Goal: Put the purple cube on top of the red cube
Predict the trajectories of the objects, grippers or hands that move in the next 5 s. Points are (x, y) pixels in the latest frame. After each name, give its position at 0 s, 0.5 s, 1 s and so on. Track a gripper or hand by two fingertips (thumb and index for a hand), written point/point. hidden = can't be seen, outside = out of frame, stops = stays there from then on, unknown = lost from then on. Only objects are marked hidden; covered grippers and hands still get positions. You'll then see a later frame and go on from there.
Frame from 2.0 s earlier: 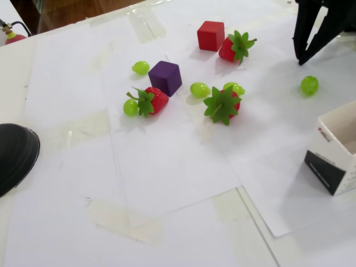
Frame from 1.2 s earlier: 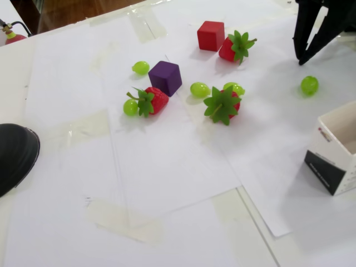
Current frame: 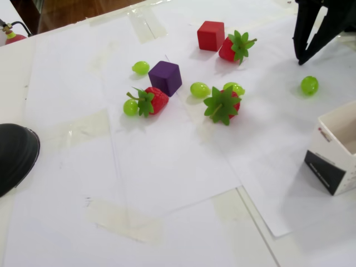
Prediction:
black robot gripper: (298, 59)/(300, 64) outside outside outside outside outside (145, 50)/(176, 56) (142, 61)/(181, 73) (143, 70)/(179, 81) (146, 75)/(179, 85) (154, 75)/(180, 86)

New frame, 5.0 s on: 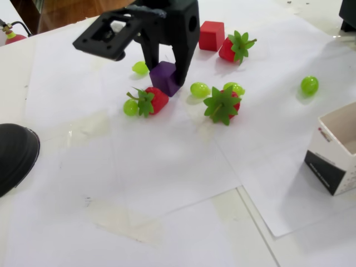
purple cube: (165, 78) (166, 79) (169, 78) (176, 64) (171, 37) hidden (210, 3) (208, 8) (207, 12) (209, 14) (210, 14)
black robot gripper: (154, 75)/(180, 86) (153, 76)/(179, 87) (157, 75)/(181, 86) (163, 58)/(187, 72) (158, 30)/(184, 47) outside outside outside (199, 7)/(215, 24) (194, 6)/(218, 28) (190, 5)/(222, 31)

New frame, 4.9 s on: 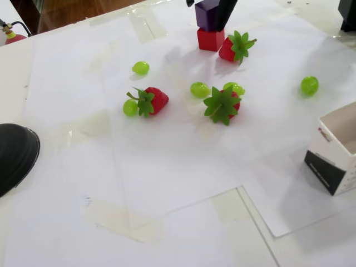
purple cube: (210, 14) (210, 14) (210, 14) (209, 15) (175, 60) (166, 72) (163, 45) (201, 40) (212, 37) stops
red cube: (211, 36) (211, 36) (211, 36) (211, 36) (214, 35) (215, 37) (215, 39) (199, 50) (181, 63) (177, 65) (177, 65)
toy strawberry: (235, 48) (235, 48) (235, 48) (235, 48) (237, 48) (242, 53) (244, 58) (243, 56) stops
black robot gripper: (189, 6)/(220, 31) (195, 2)/(229, 31) outside outside outside outside outside outside outside outside outside
human hand: outside outside outside (220, 17)/(192, 3) (204, 8)/(172, 12) (204, 12)/(175, 22) (185, 33)/(153, 27) (213, 50)/(186, 33) outside outside outside

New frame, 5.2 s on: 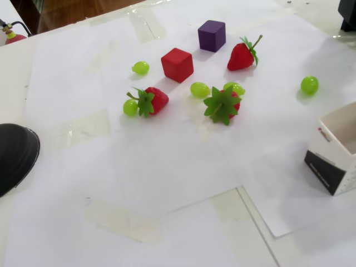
purple cube: (212, 36) (212, 36) (212, 36) (213, 37) (214, 37) (214, 37) (214, 37) (217, 39) (220, 38) (204, 6) (191, 18)
black robot gripper: outside (222, 6)/(226, 11) (215, 11)/(227, 19) (206, 17)/(229, 30) (196, 23)/(230, 40) (198, 31)/(229, 46) (200, 33)/(226, 46) (210, 34)/(229, 48) (214, 33)/(233, 47) (199, 0)/(218, 13) (186, 11)/(204, 27)

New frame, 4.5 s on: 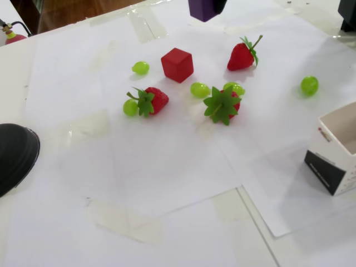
purple cube: (204, 6) (191, 18) (178, 30) (169, 37) (169, 40) (171, 46) stops
black robot gripper: (199, 0)/(218, 13) (186, 11)/(204, 27) (173, 22)/(191, 42) (165, 30)/(182, 51) (164, 32)/(182, 53) (161, 34)/(185, 58) (154, 25)/(187, 56) (149, 13)/(187, 51) outside outside outside

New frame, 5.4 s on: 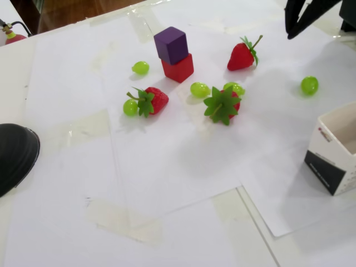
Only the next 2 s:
black robot gripper: (288, 33)/(289, 38) (286, 45)/(288, 50) (285, 55)/(287, 61) (293, 56)/(295, 61) (295, 56)/(298, 62)

